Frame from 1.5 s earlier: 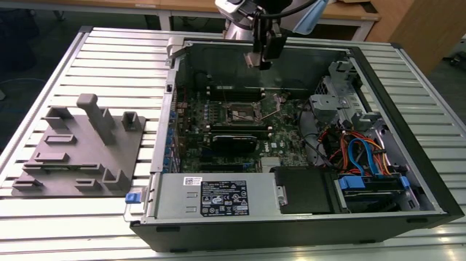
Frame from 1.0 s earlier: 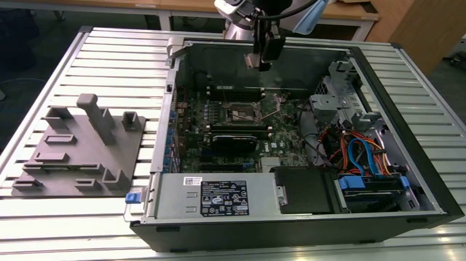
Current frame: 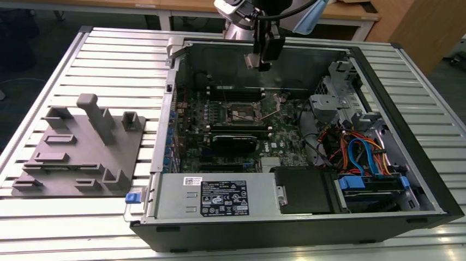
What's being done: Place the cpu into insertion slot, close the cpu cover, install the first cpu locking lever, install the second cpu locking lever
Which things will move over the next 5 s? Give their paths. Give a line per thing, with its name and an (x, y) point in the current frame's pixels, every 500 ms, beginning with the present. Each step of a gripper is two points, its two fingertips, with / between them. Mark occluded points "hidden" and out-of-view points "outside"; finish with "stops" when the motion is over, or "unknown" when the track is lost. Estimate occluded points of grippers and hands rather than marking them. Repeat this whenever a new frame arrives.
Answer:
silver CPU chip: (256, 60) (256, 60) (256, 61) (256, 61) (256, 61) (255, 62) (254, 65) (254, 67) (253, 68) (253, 70) (252, 72)
gripper: (261, 77)/(256, 63) (261, 77)/(256, 63) (260, 78)/(257, 63) (260, 78)/(257, 63) (260, 78)/(257, 63) (260, 78)/(257, 64) (259, 81)/(256, 66) (258, 84)/(255, 70) (257, 87)/(254, 73) stops

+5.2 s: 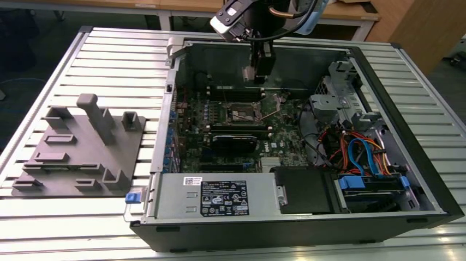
silver CPU chip: (252, 73) (252, 74) (252, 75) (251, 76) (251, 76) (251, 76) (251, 78) (250, 80) (250, 83) stops
gripper: (256, 89)/(254, 75) (256, 89)/(254, 75) (256, 90)/(254, 76) (256, 91)/(254, 77) (256, 92)/(254, 78) (256, 92)/(254, 78) (256, 93)/(253, 79) (255, 96)/(253, 82) stops

